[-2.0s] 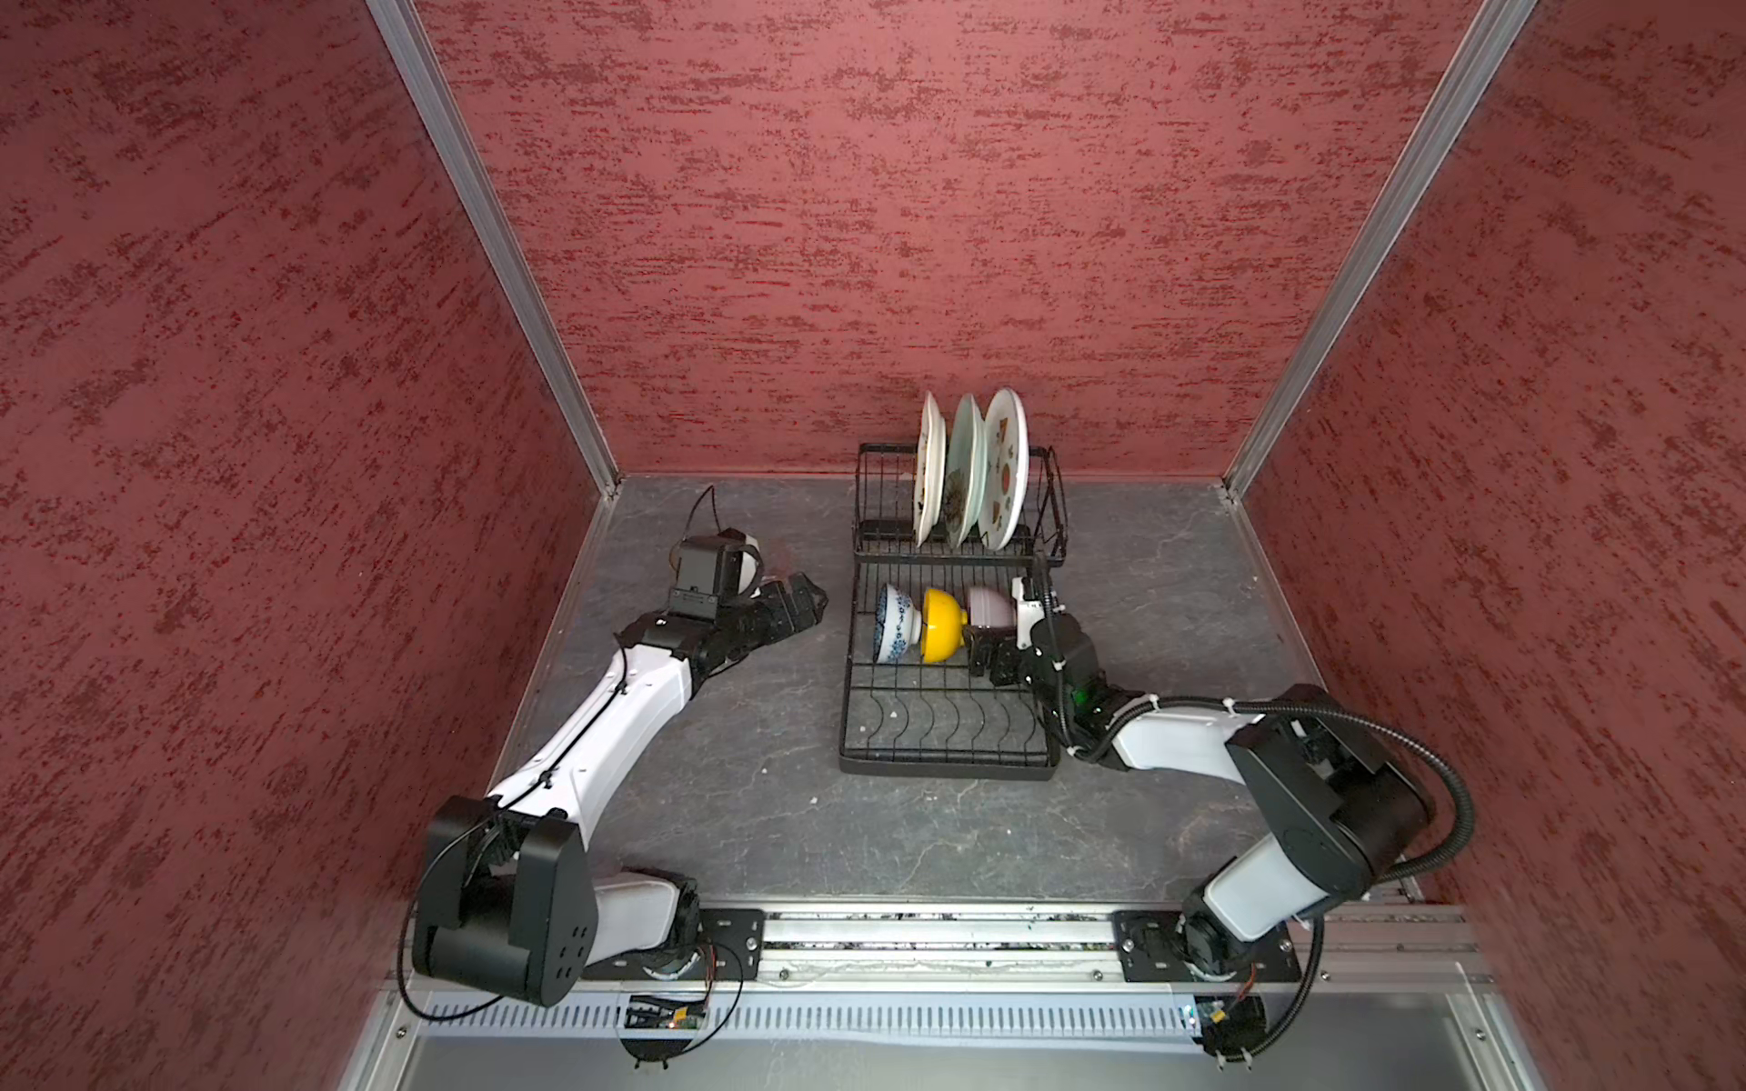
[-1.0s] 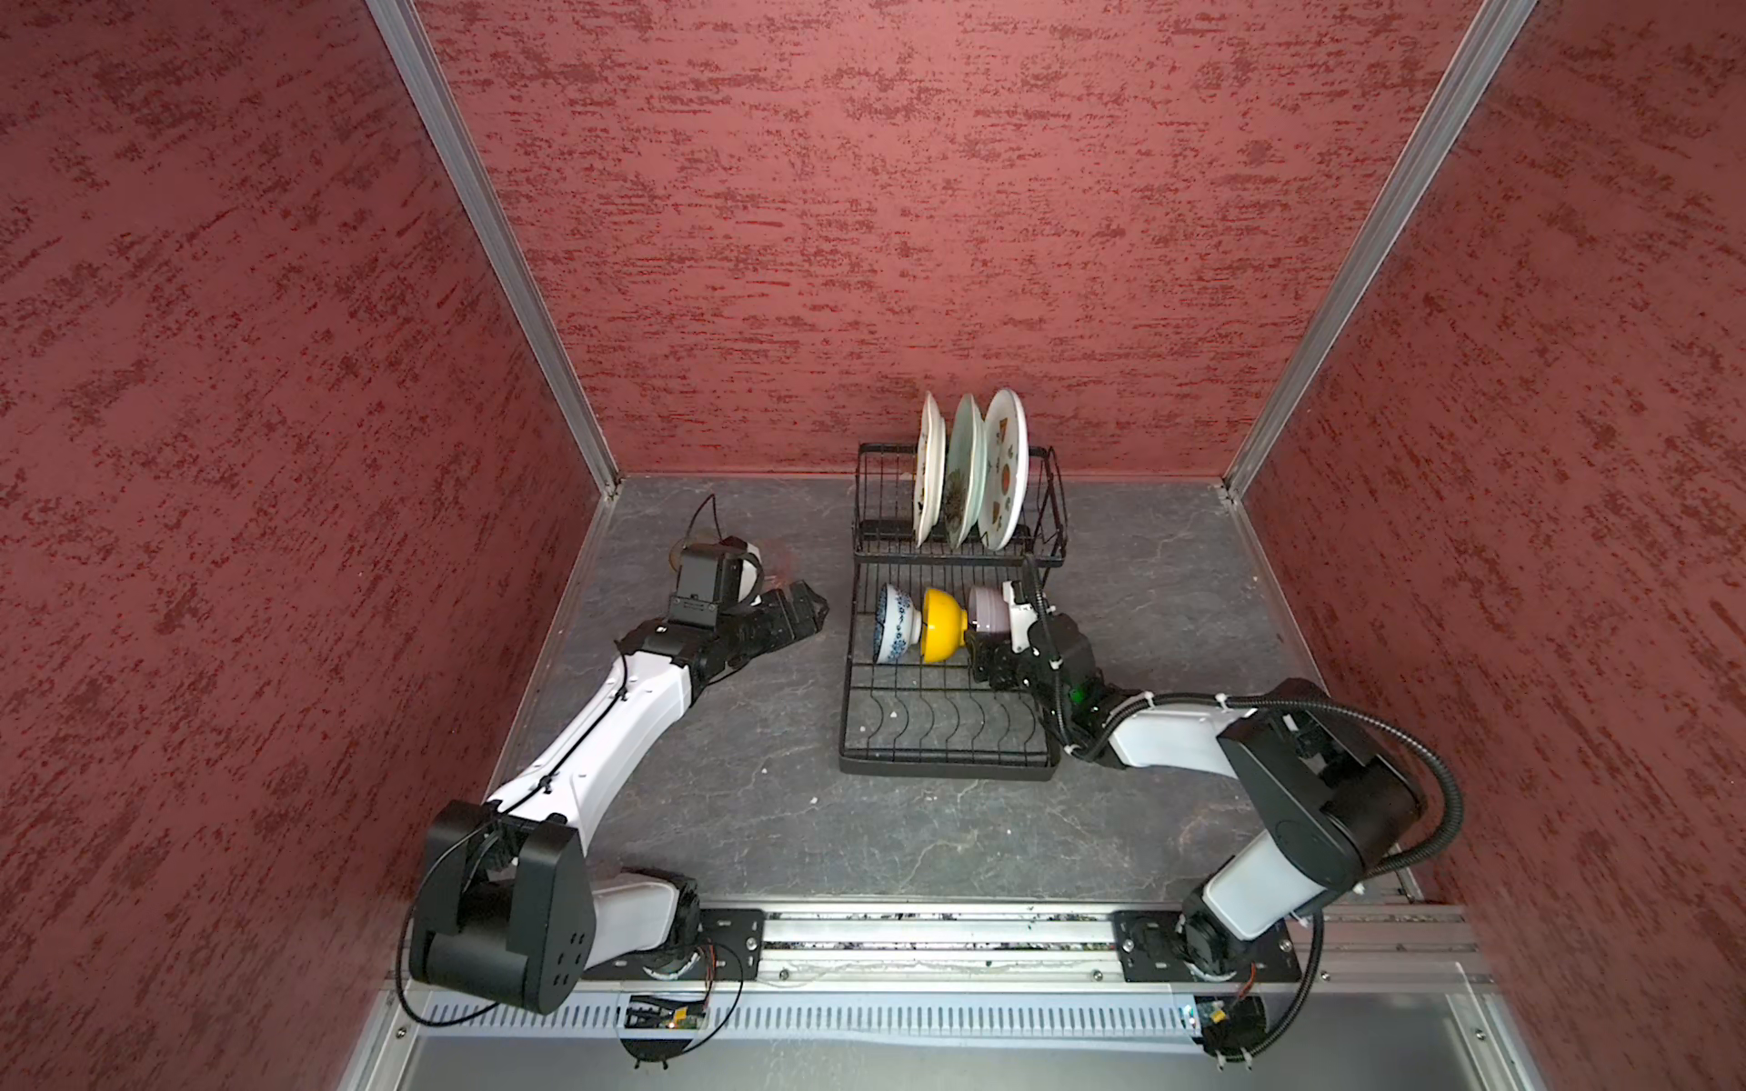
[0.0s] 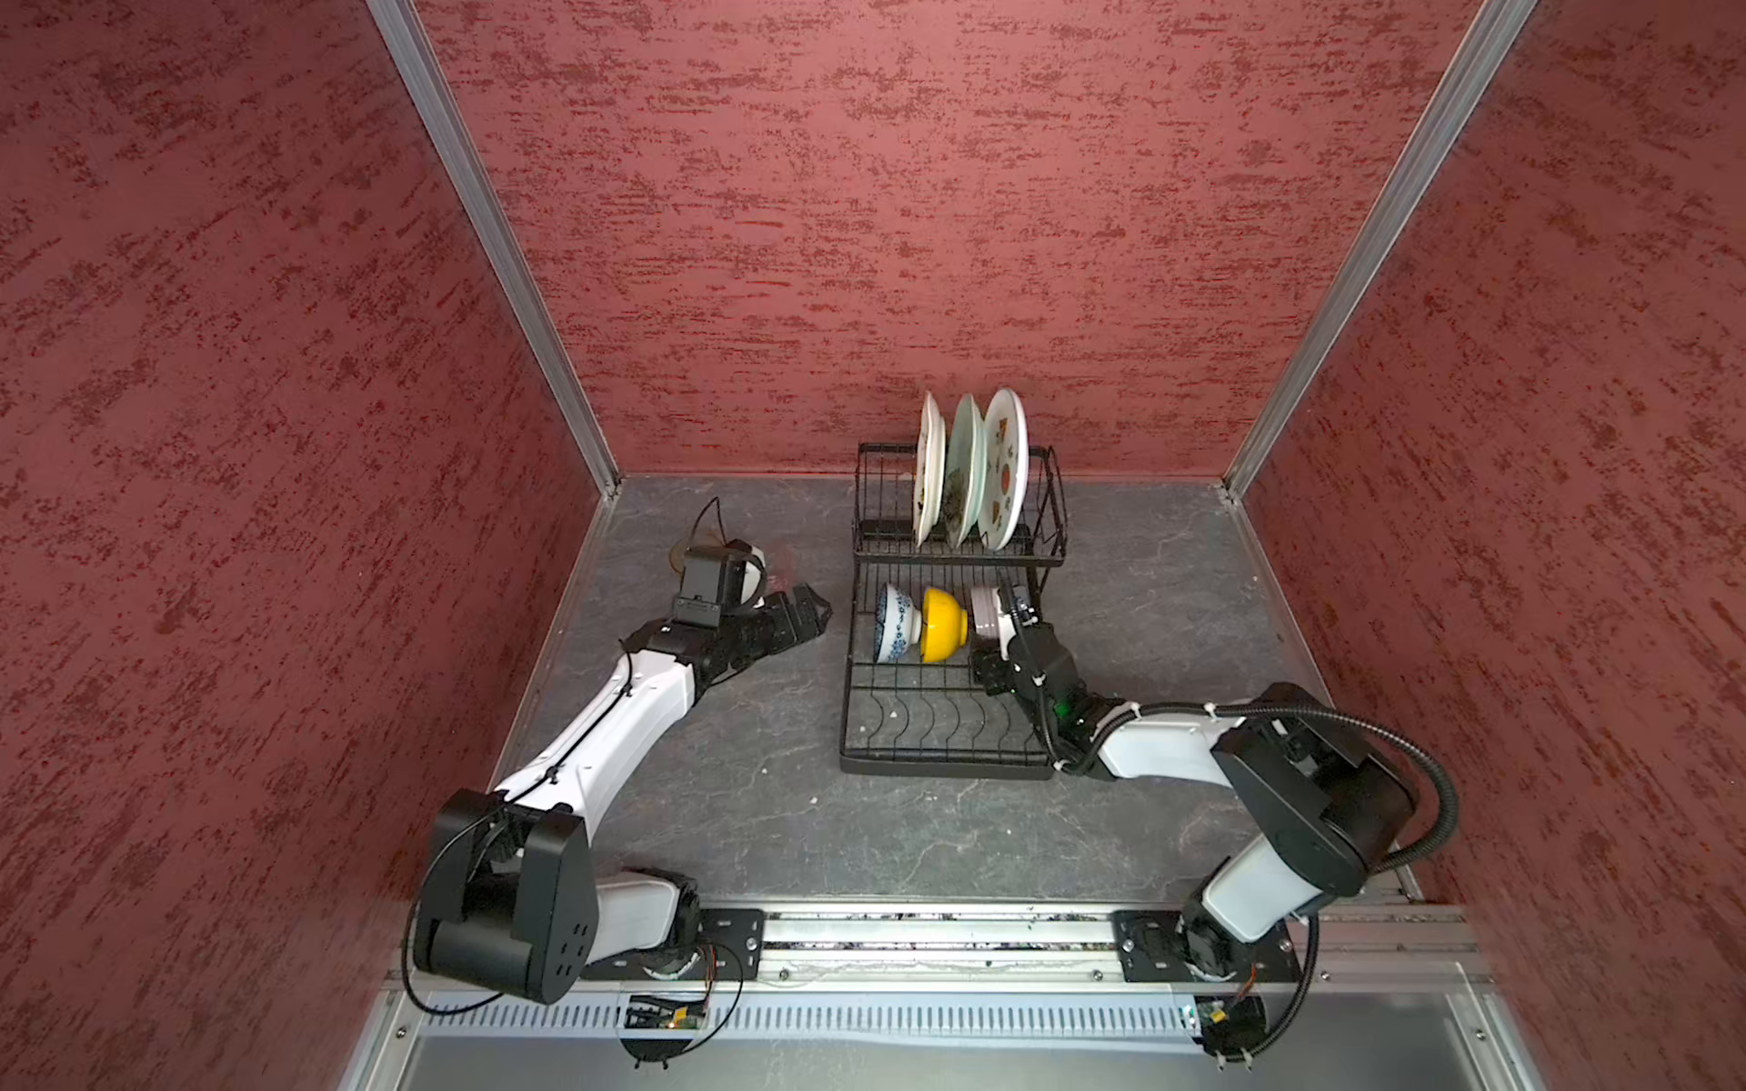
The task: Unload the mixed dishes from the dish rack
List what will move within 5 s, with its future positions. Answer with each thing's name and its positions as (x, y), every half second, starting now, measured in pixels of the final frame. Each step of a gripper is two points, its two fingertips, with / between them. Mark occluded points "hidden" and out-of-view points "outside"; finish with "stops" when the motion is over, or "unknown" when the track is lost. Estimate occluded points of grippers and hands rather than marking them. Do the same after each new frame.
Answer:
lilac bowl: (990, 619) (1009, 619) (1007, 636) (977, 657) (960, 663) (952, 671) (938, 682) (926, 677) (891, 670) (805, 651) (735, 637)
robot's left gripper: (776, 635)/(830, 611) (778, 634)/(831, 610) (791, 640)/(844, 619) (843, 674)/(896, 660) (886, 681)/(922, 672) (897, 678)/(926, 671) (914, 677)/(924, 674) (918, 685)/(922, 684) (860, 669)/(864, 668) (733, 661)/(737, 658) (696, 658)/(701, 656)
robot's right gripper: (976, 631)/(1021, 621) (993, 633)/(1039, 627) (992, 644)/(1035, 642) (975, 662)/(1006, 660) (969, 666)/(991, 663) (959, 675)/(977, 671) (946, 682)/(963, 680) (947, 673)/(969, 670) (966, 660)/(1000, 658) stops

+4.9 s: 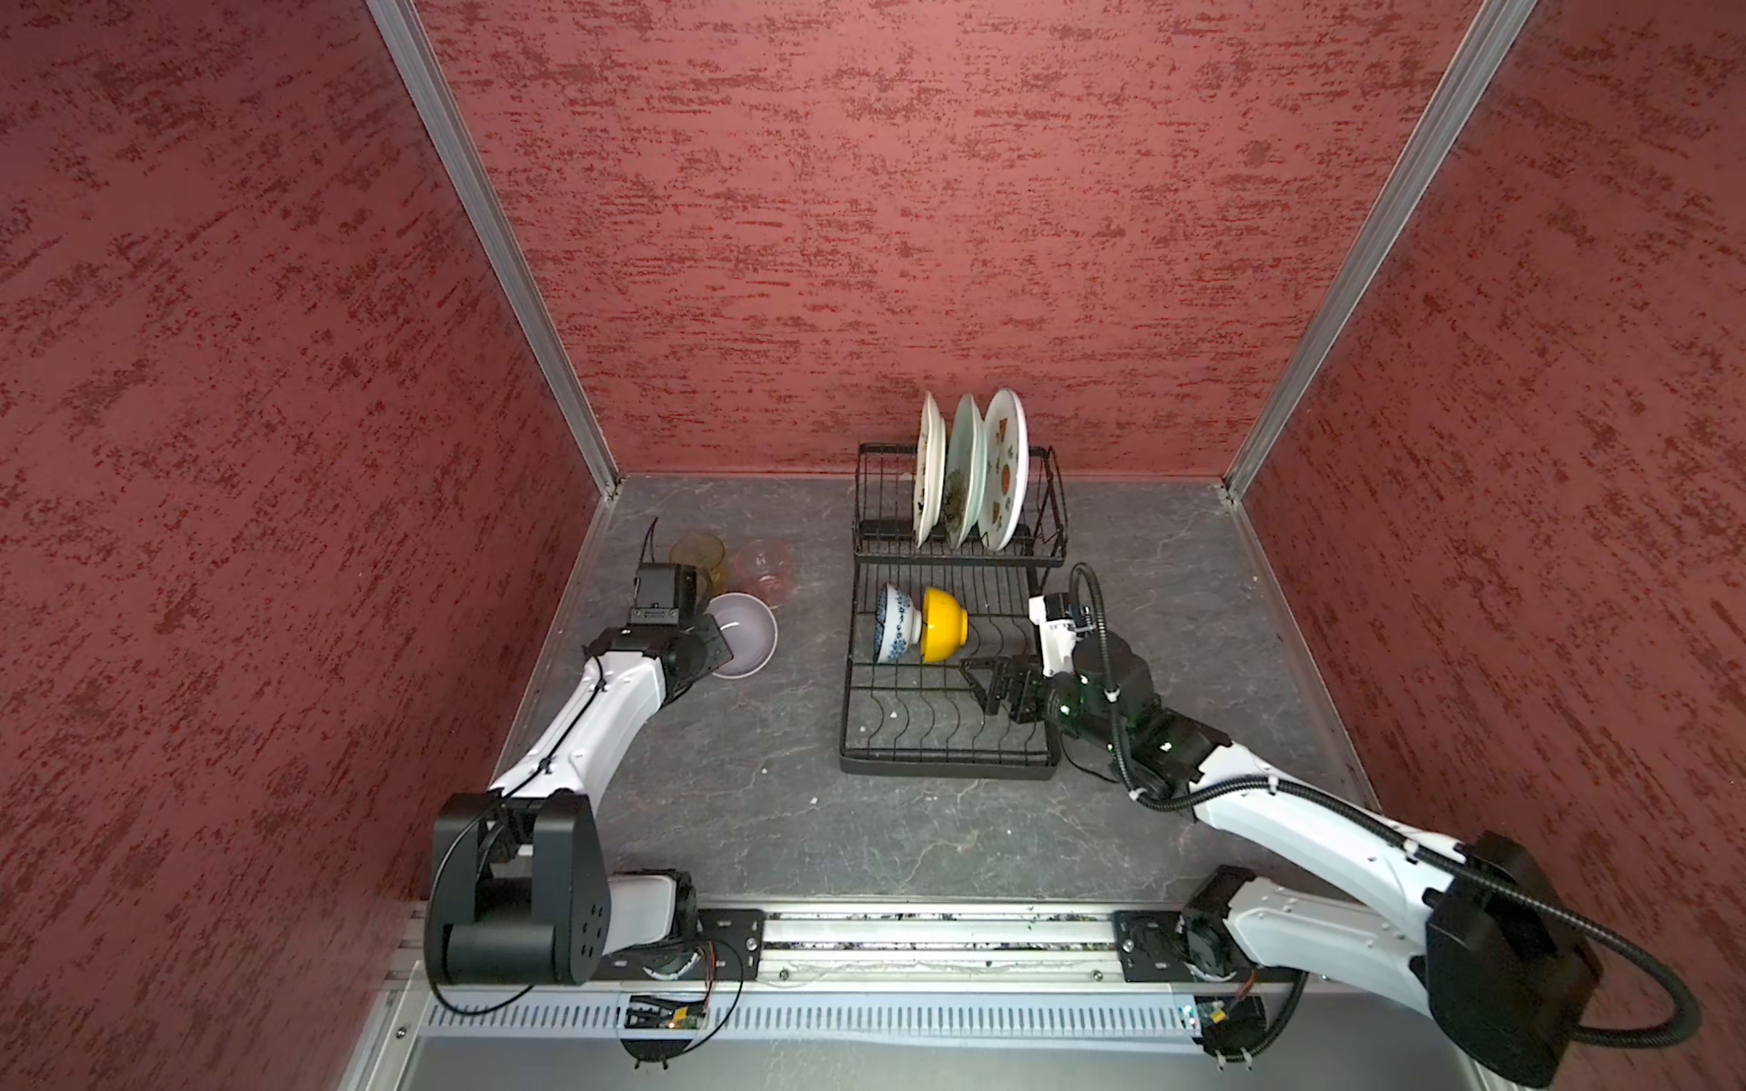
robot's left gripper: (701, 656)/(705, 654) (690, 658)/(695, 656) (688, 639)/(703, 633) (677, 650)/(718, 634) (694, 660)/(758, 634) (695, 647)/(759, 621) (702, 653)/(765, 627) (705, 652)/(768, 626) (713, 652)/(776, 627) (724, 649)/(785, 624) (729, 648)/(790, 623)
robot's right gripper: (963, 662)/(1012, 660) (954, 671)/(1003, 668) (943, 669)/(993, 667) (930, 658)/(980, 658) (934, 646)/(986, 648) (929, 627)/(976, 628) (928, 621)/(969, 622) (930, 619)/(968, 619) (935, 621)/(974, 618) (951, 631)/(991, 628) (953, 632)/(993, 628)

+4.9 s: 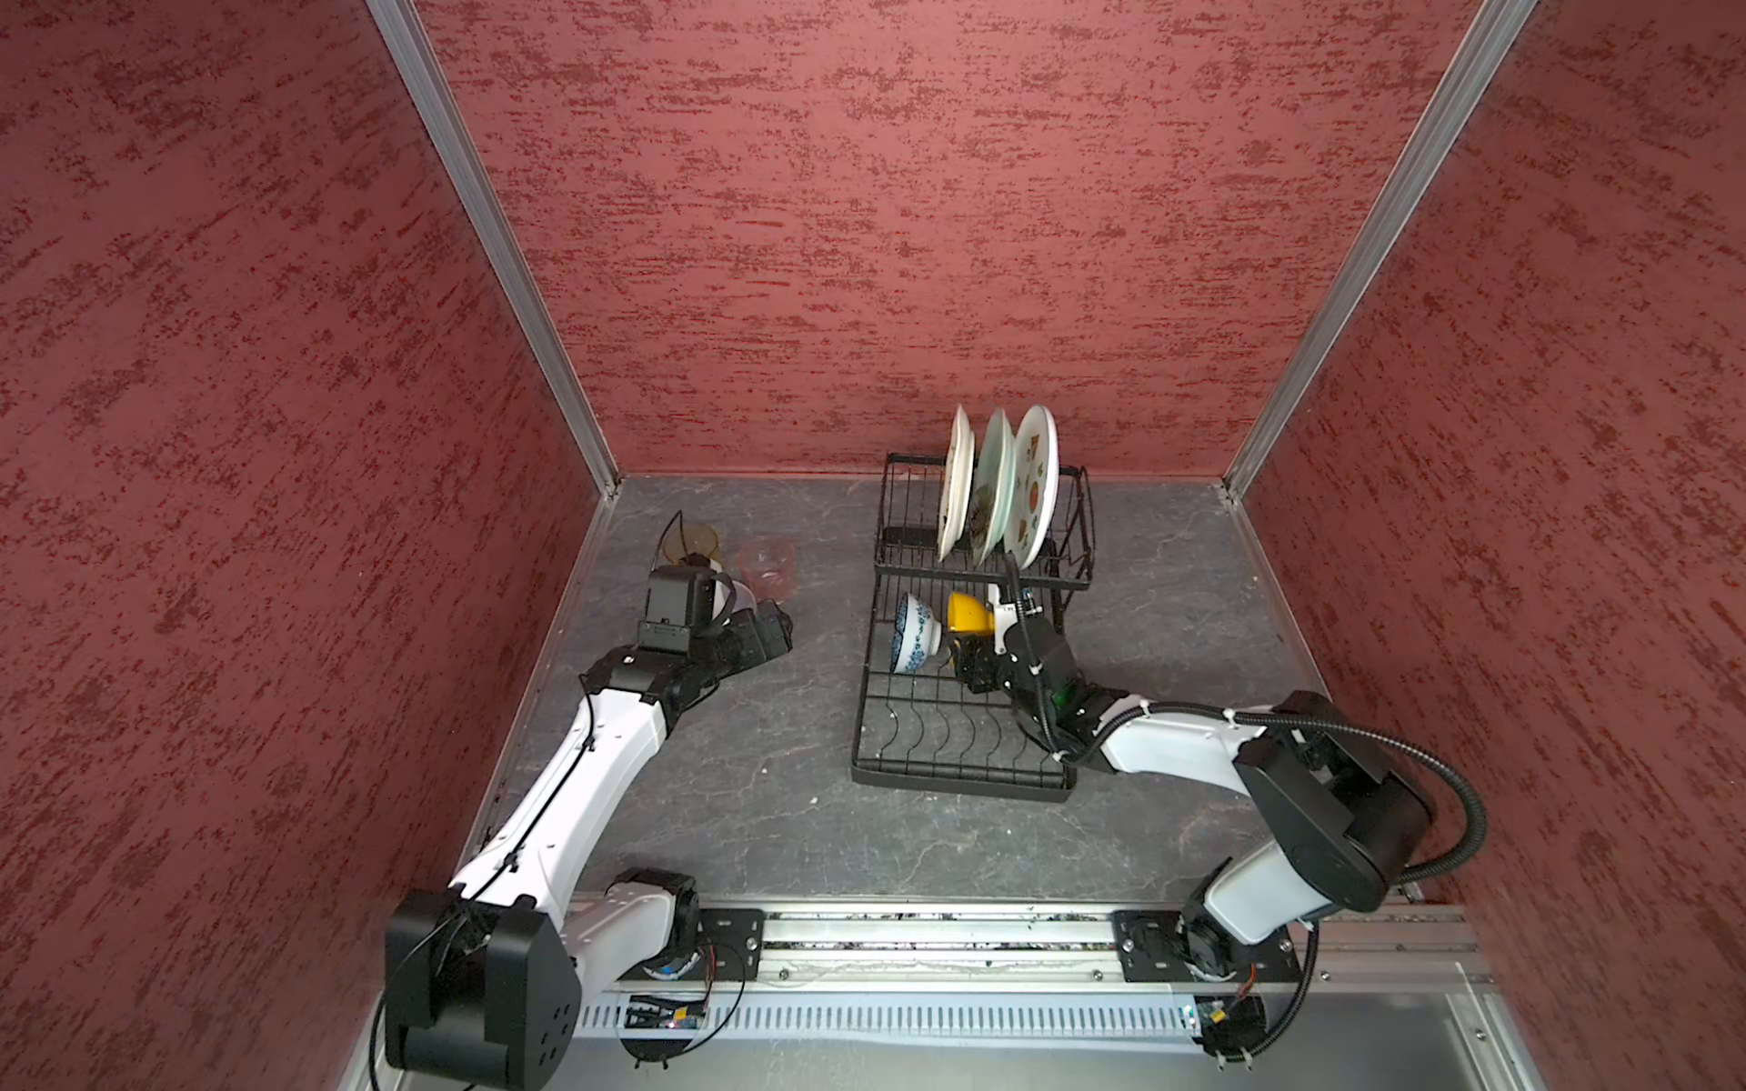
robot's left gripper: (729, 649)/(790, 624) (729, 648)/(790, 623) (731, 647)/(791, 622) (738, 640)/(799, 616) (740, 640)/(801, 616) (741, 638)/(802, 615) (742, 639)/(802, 615) (745, 639)/(805, 616) (746, 641)/(806, 619) (746, 641)/(806, 619) (765, 643)/(824, 623)

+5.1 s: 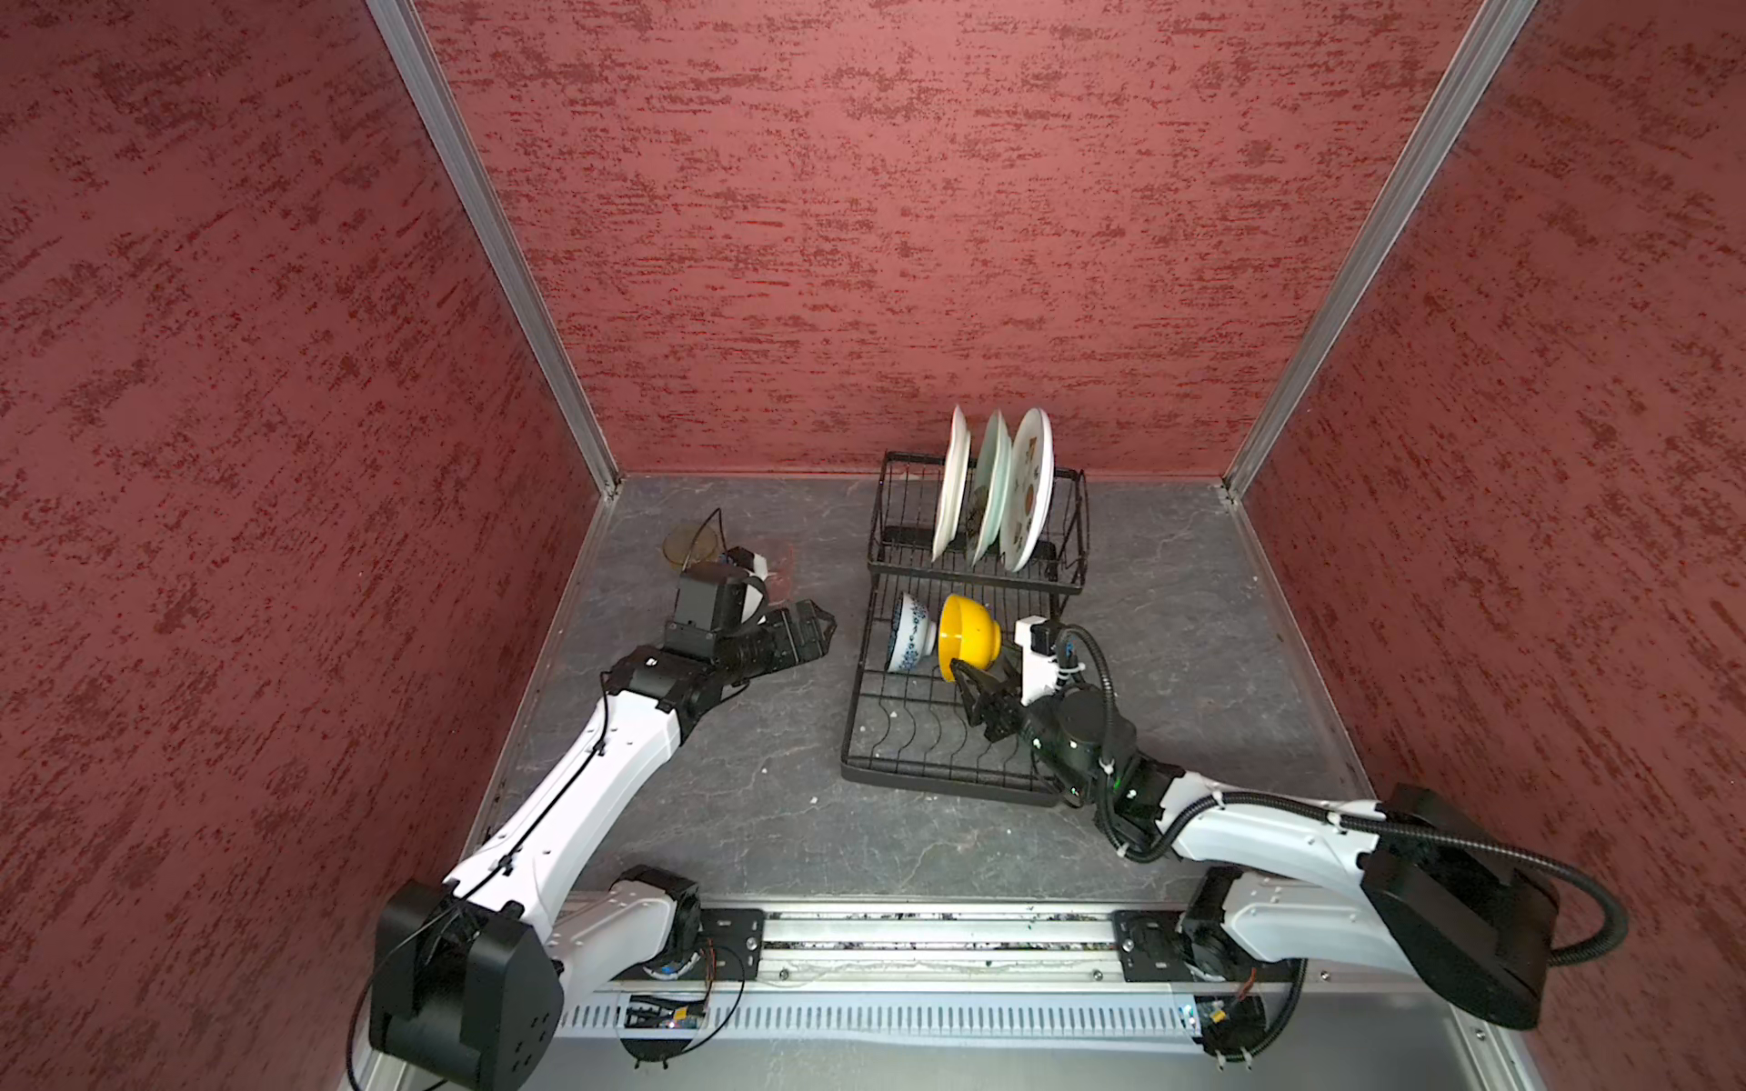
yellow bowl: (966, 638) (925, 656) (905, 655) (898, 654) (900, 641) (897, 640) (839, 624) (751, 619) (710, 609) stops
robot's left gripper: (775, 642)/(834, 624) (821, 653)/(877, 639) (846, 657)/(887, 644) (871, 649)/(889, 642) (880, 648)/(885, 647) (876, 650)/(880, 649) (814, 637)/(818, 635) (713, 637)/(717, 635) (671, 638)/(674, 635) (677, 622)/(680, 619) (689, 621)/(694, 618)
robot's right gripper: (953, 663)/(991, 650) (924, 679)/(953, 661) (911, 678)/(934, 659) (904, 678)/(926, 658) (908, 661)/(930, 647) (896, 679)/(931, 654) (904, 669)/(943, 640) (924, 673)/(973, 653) (930, 679)/(980, 660) stops

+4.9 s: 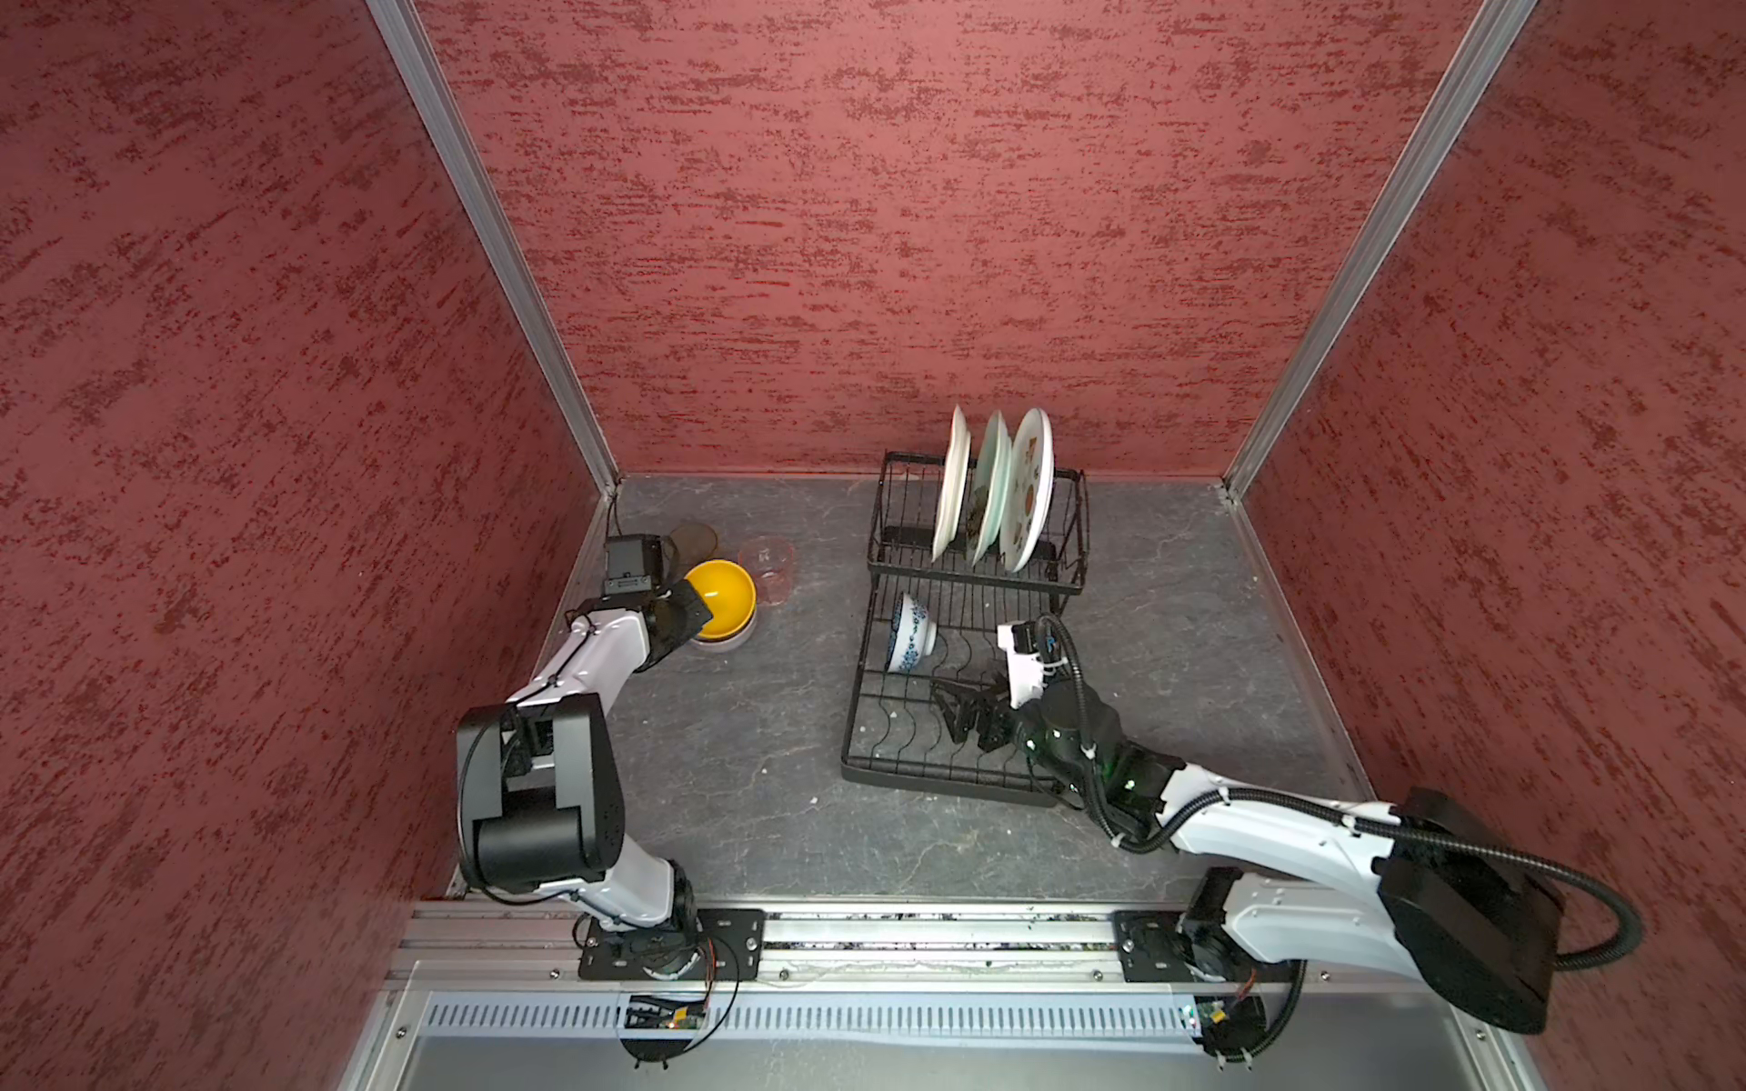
robot's left gripper: (689, 621)/(693, 618) (666, 629)/(720, 593) (688, 621)/(745, 587) (712, 635)/(769, 605) (717, 644)/(774, 614) (721, 642)/(777, 612) (726, 644)/(781, 615) stops
robot's right gripper: (933, 684)/(985, 666) (934, 681)/(989, 667) (914, 672)/(968, 664) (898, 661)/(950, 658) (892, 648)/(947, 649) (887, 647)/(940, 649) (884, 649)/(938, 651) (885, 646)/(930, 648) (883, 648)/(938, 649) (879, 642)/(931, 642) (894, 636)/(934, 633)

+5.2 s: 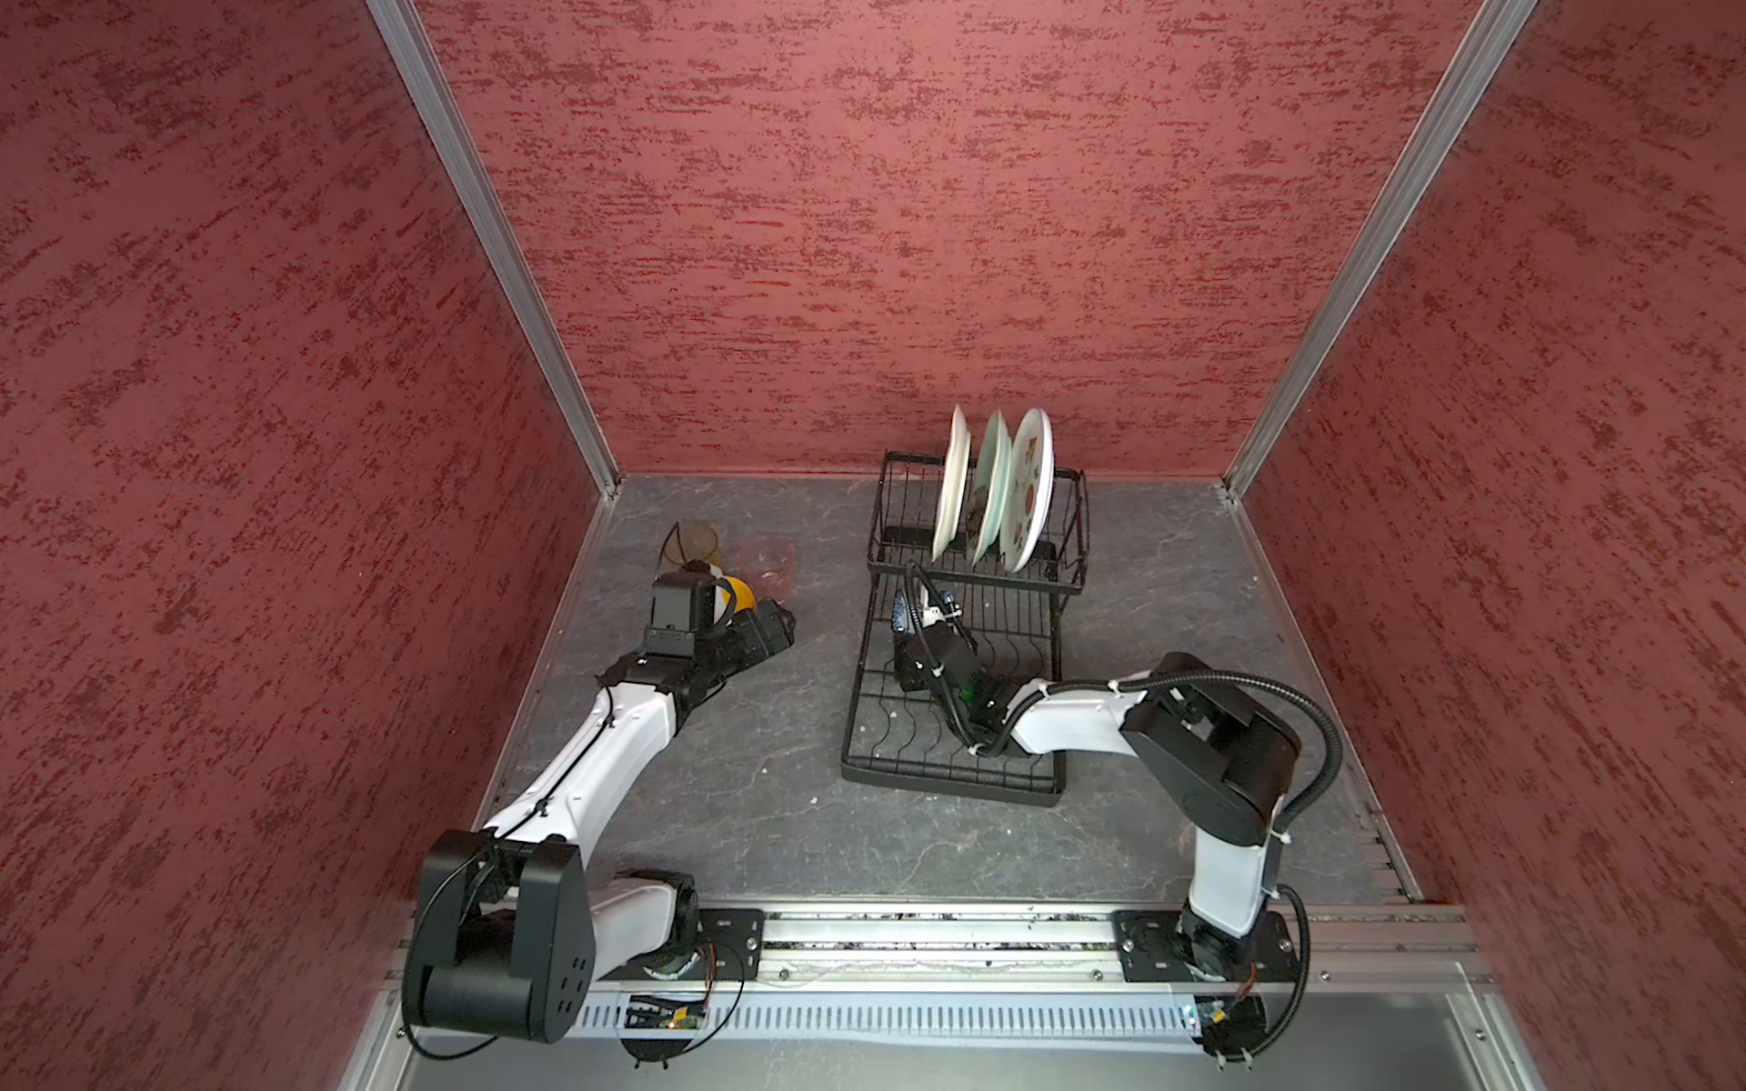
blue and white patterned bowl: (911, 627) (915, 625) (920, 628) (923, 634) (925, 638) (922, 649) (936, 652) (936, 676) (925, 681) (914, 686) (903, 690)
robot's left gripper: (738, 648)/(793, 620) (741, 648)/(795, 620) (742, 647)/(795, 619) (742, 647)/(796, 619) (742, 647)/(796, 619) (743, 648)/(797, 620) (757, 648)/(811, 624) (795, 656)/(847, 647) (836, 681)/(875, 677) (847, 691)/(884, 689) (862, 693)/(870, 693)
robot's right gripper: (902, 632)/(940, 629) (911, 626)/(948, 623) (926, 628)/(963, 627) (941, 640)/(965, 640) (951, 644)/(967, 645) (960, 647)/(964, 647) (975, 652)/(978, 653) (966, 677)/(969, 678) (940, 689)/(943, 689) stops

